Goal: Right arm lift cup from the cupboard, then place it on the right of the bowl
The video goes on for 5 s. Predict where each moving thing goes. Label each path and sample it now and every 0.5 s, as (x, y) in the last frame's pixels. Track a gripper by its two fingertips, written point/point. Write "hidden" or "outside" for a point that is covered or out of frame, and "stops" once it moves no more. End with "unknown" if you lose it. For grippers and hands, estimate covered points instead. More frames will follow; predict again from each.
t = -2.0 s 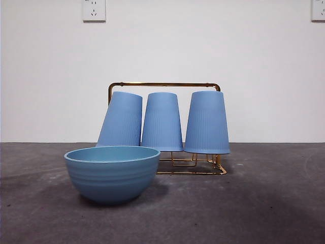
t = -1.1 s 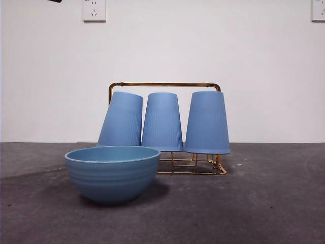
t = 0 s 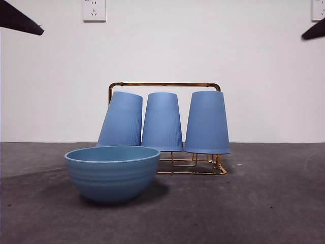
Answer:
blue ribbed cup: (207, 123) (207, 123) (207, 123) (207, 123) (209, 120) (215, 83) (233, 60) (221, 63) (182, 73) (169, 78) (172, 82)
left gripper: (70, 0)/(43, 33) (62, 0)/(33, 43) (55, 0)/(26, 50) (58, 0)/(28, 49) (59, 0)/(29, 49) (67, 12)/(36, 59) (93, 41)/(59, 88) (142, 36)/(125, 103) (159, 37)/(150, 100) (162, 45)/(152, 71) (172, 53)/(163, 63)
right gripper: (264, 0)/(302, 38) (223, 46)/(269, 80) (190, 77)/(233, 89) (186, 108)/(227, 111) (191, 105)/(224, 103) (199, 66)/(235, 65) (218, 37)/(260, 40) (219, 25)/(260, 57) (190, 35)/(219, 79) (178, 41)/(208, 90) outside

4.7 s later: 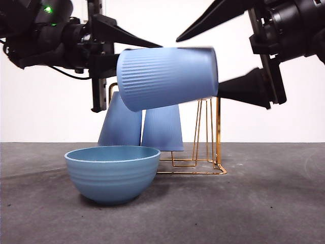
blue ribbed cup: (167, 77) (176, 85) (186, 101) (193, 127) (194, 145) (197, 153) (198, 156) stops
left gripper: (163, 47)/(155, 59) (179, 57)/(171, 66) (200, 77)/(191, 83) (214, 113)/(205, 110) (216, 136)/(206, 127) (235, 138)/(200, 130) (231, 67)/(182, 77) outside outside outside outside

